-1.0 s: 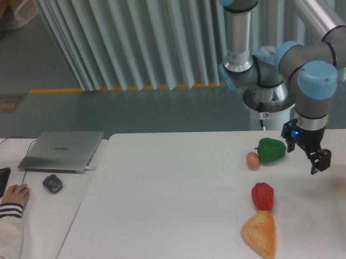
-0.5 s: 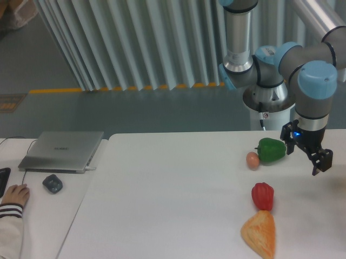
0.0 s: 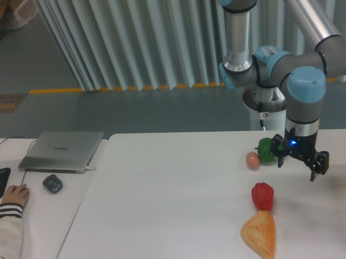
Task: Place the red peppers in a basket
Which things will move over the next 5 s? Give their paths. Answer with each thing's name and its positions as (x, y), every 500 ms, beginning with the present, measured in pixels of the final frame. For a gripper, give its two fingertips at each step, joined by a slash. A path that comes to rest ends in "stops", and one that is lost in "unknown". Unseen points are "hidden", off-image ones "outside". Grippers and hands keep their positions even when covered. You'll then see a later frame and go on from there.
red bell pepper: (263, 196) (263, 196) (263, 196) (263, 196) (263, 196) (265, 196) (271, 195) (281, 189) (304, 178) (319, 173) hidden
gripper: (313, 177)/(282, 166) (301, 181)/(271, 172) (286, 185)/(256, 180) (288, 191)/(257, 187) (283, 198)/(254, 193) (279, 199)/(252, 194) (277, 199)/(264, 197) (282, 191)/(271, 189) (311, 176)/(299, 173) (343, 171)/(332, 166) outside

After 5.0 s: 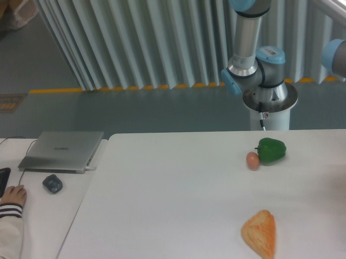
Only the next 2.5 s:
gripper: outside outside outside outside outside outside/(327, 152)

